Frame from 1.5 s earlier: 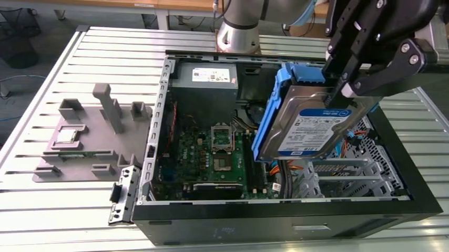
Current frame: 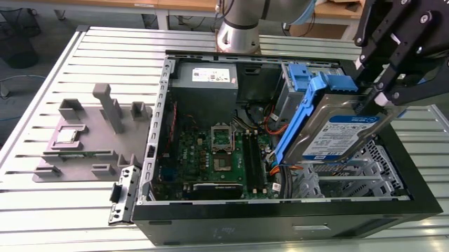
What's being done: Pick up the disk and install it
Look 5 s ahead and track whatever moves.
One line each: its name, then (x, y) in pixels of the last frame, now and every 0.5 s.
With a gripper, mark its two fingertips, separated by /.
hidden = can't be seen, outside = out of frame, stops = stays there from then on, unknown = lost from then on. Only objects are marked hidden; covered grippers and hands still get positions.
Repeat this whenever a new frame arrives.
hard disk in blue caddy: (337, 120) (343, 120) (348, 121) (353, 121) (359, 122) (366, 123) (370, 125) (374, 127) (377, 128) (380, 130) (382, 130)
gripper: (352, 93)/(361, 111) (353, 93)/(362, 111) (358, 94)/(367, 112) (369, 95)/(379, 113) (376, 96)/(385, 113) (382, 98)/(392, 115) (389, 100)/(399, 117) (394, 101)/(404, 119) (396, 104)/(405, 121) (398, 106)/(408, 123) (400, 107)/(410, 124)

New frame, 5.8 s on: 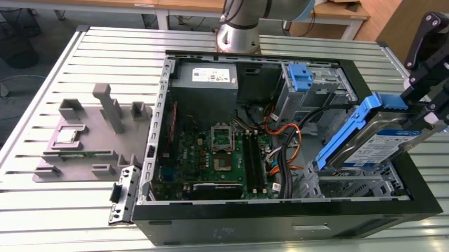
hard disk in blue caddy: (380, 132) (379, 133) (378, 134) (378, 135) (377, 135) (375, 136) (374, 137) (372, 139) (368, 142) stops
gripper: (398, 109)/(407, 125) (396, 110)/(406, 127) (395, 111)/(405, 128) (395, 112)/(404, 128) (395, 112)/(404, 129) (392, 113)/(402, 129) (390, 115)/(399, 132) (389, 116)/(398, 132) (385, 120)/(394, 137) stops

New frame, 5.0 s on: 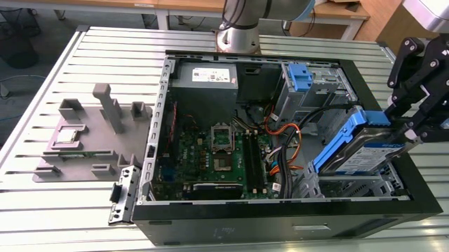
hard disk in blue caddy: (366, 143) (364, 146) (361, 149) (358, 152) (355, 155) (352, 158) (351, 160) (350, 162) (349, 164) (347, 166) (344, 170)
gripper: (384, 122)/(392, 139) (380, 125)/(388, 141) (376, 129)/(384, 145) (373, 134)/(381, 150) (370, 139)/(377, 155) (367, 143)/(374, 159) (364, 147)/(371, 163) (362, 152)/(368, 167) stops

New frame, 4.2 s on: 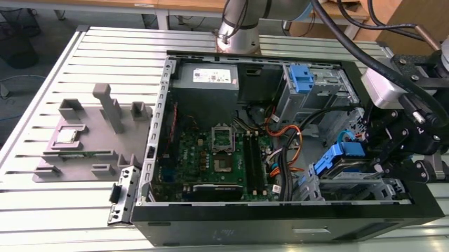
hard disk in blue caddy: (349, 165) (346, 168) (342, 171) (339, 174) (336, 177) stops
gripper: (360, 155)/(366, 170) (360, 155)/(366, 170) (362, 153)/(369, 168) (365, 150)/(372, 166) (365, 149)/(374, 169) (364, 147)/(375, 171) (361, 146)/(371, 171) (358, 147)/(367, 171) (355, 145)/(365, 169) stops

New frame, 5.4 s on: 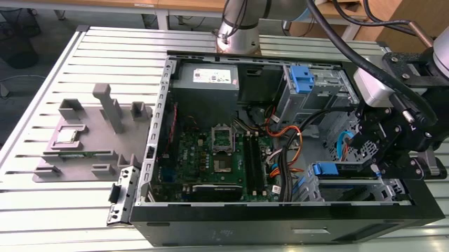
gripper: (354, 145)/(363, 169) (353, 144)/(362, 168) (353, 144)/(362, 168) (353, 145)/(362, 168) (354, 144)/(363, 168) (354, 143)/(362, 166) (352, 140)/(361, 163) stops

